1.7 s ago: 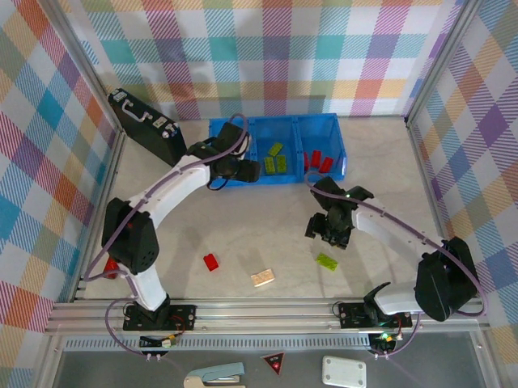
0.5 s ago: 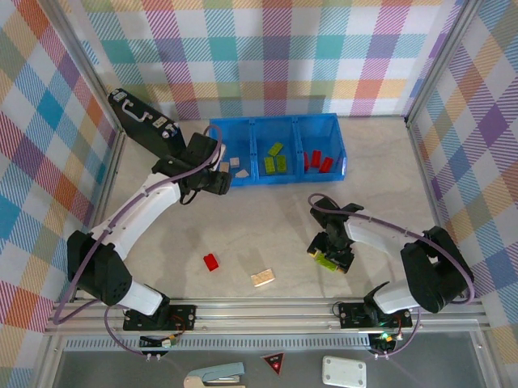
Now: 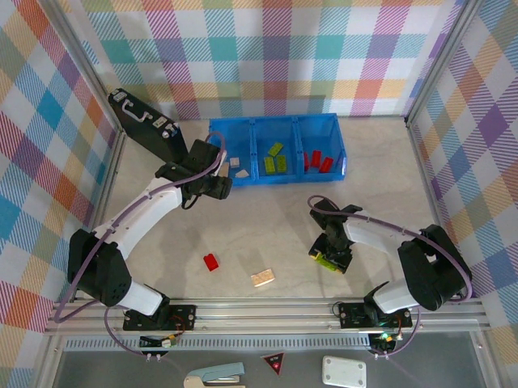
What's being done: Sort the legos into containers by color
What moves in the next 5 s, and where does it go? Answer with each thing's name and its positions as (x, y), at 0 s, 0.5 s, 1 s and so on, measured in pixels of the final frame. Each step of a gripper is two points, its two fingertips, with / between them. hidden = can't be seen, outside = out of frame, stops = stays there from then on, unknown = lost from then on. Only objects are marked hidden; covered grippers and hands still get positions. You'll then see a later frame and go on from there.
lime green lego brick: (326, 262) (320, 247) (313, 232) (306, 218) (292, 193) (277, 167) (267, 147) stops
robot's left gripper: (202, 178)/(223, 186) (202, 178)/(222, 185) (198, 176)/(219, 182) (195, 176)/(216, 181) (195, 176)/(215, 181) (194, 175)/(215, 181) (194, 175)/(215, 180) (193, 175)/(214, 180) (193, 176)/(214, 180) (198, 180)/(218, 184) (199, 192)/(218, 192)
robot's right gripper: (317, 258)/(335, 268) (318, 257)/(336, 266) (309, 244)/(328, 246) (295, 218)/(314, 217) (276, 183)/(293, 187) (271, 162)/(283, 174) (266, 143)/(273, 157) (263, 134)/(270, 152) (262, 137)/(273, 153) (263, 136)/(278, 147) (264, 164)/(281, 168)

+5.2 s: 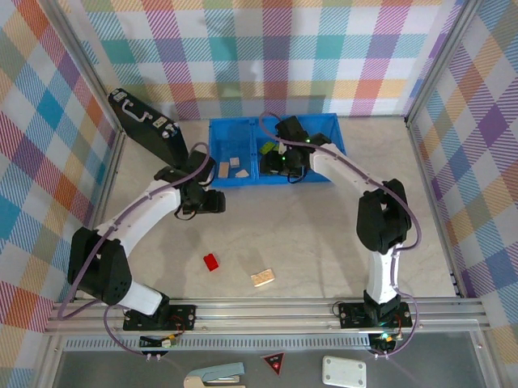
beige lego brick: (262, 278) (262, 278) (262, 278) (262, 278) (262, 278) (262, 278) hidden hidden (252, 231) (239, 195) (232, 170)
robot's left gripper: (198, 209)/(219, 208) (215, 236)/(235, 234) (234, 261)/(258, 261) (251, 275)/(280, 273) (250, 281)/(276, 277) (251, 281)/(272, 277) (252, 277)/(271, 275) (252, 264)/(271, 263) (244, 229)/(263, 227) (226, 195)/(244, 193) (225, 167)/(241, 166)
robot's right gripper: (264, 171)/(280, 173) (267, 198)/(284, 197) (281, 190)/(298, 190) (282, 188)/(298, 188) (281, 187)/(297, 188) (280, 188)/(296, 188) (280, 188)/(296, 189) (286, 188)/(302, 189) (302, 195)/(320, 195) (311, 202)/(329, 204) (312, 197)/(331, 199)

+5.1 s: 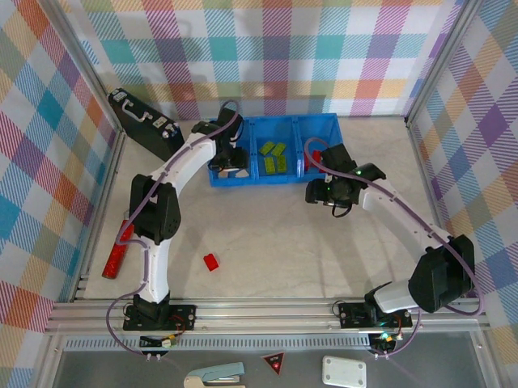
red lego brick: (210, 262) (210, 262) (210, 262) (210, 262) (210, 262) (210, 262) (210, 262) (211, 262) (211, 262) (213, 260) (220, 252)
robot's left gripper: (224, 166)/(241, 166) (225, 168)/(241, 166) (225, 168)/(244, 166) (225, 167)/(243, 165) (209, 158)/(229, 154) (185, 168)/(206, 163) (180, 176)/(200, 172) stops
robot's right gripper: (312, 197)/(331, 199) (310, 198)/(329, 201) (310, 198)/(328, 201) (304, 199)/(321, 201) (269, 213)/(284, 207) (250, 245)/(253, 227) (230, 259)/(223, 239) (216, 268)/(206, 248) (215, 275)/(205, 257) (214, 272)/(207, 260) (217, 270)/(211, 258)

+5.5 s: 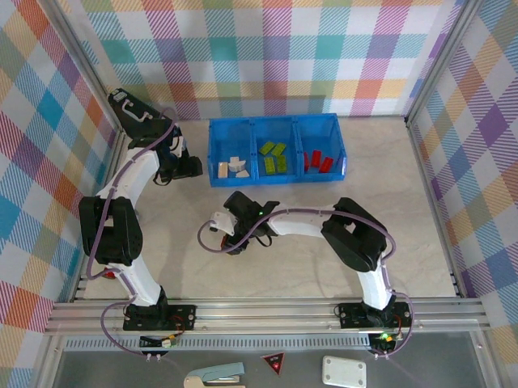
red lego brick: (227, 243) hidden hidden hidden hidden hidden hidden (312, 142) stops
robot's left gripper: (177, 176)/(197, 173) (176, 176)/(196, 173) (176, 176)/(195, 172) (175, 176)/(195, 172) (175, 176)/(194, 172) (174, 177)/(194, 173) (174, 178)/(194, 174) (170, 176)/(196, 169) (164, 189)/(191, 180) (156, 192)/(183, 186) (164, 196)/(190, 192)
robot's right gripper: (224, 248)/(228, 237) (249, 213)/(260, 208) (289, 195)/(301, 193) (313, 174)/(325, 174) (314, 150)/(325, 149) (309, 142)/(321, 141) (308, 141)/(323, 141) (310, 138)/(337, 137) (341, 159)/(370, 161) (356, 186)/(384, 191) (348, 184)/(375, 187)

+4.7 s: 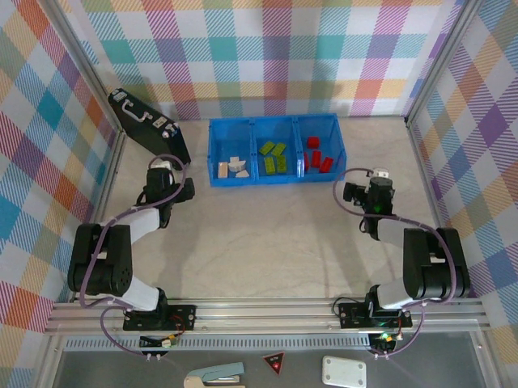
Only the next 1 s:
robot's left gripper: (158, 188)/(185, 183) (166, 197)/(192, 194) (166, 194)/(193, 192)

